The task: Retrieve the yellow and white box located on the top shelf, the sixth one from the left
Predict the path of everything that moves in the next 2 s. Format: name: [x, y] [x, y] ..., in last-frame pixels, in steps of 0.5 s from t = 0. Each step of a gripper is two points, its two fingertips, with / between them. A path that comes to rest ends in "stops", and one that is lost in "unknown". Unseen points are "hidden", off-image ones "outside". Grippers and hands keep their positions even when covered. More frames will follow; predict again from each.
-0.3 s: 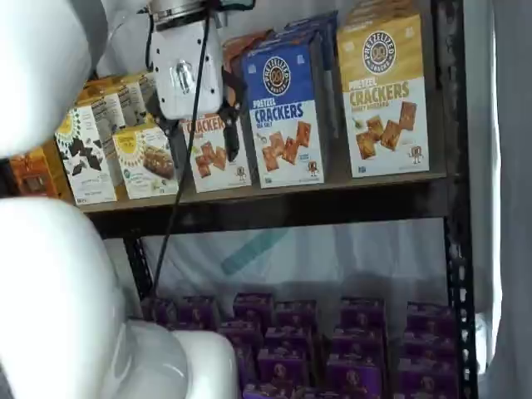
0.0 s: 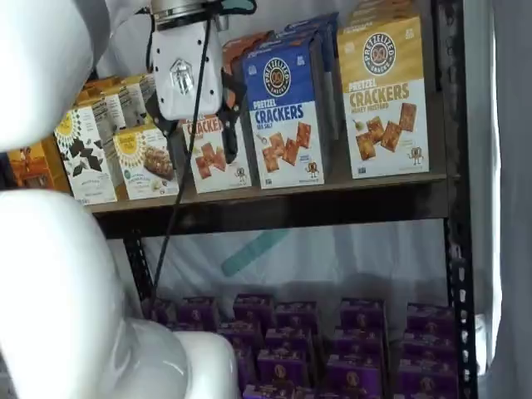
gripper: [181, 163]/[229, 159] [201, 161]/[248, 150] [239, 140]/[287, 127] [281, 110]/[331, 95] [305, 92]/[357, 79]

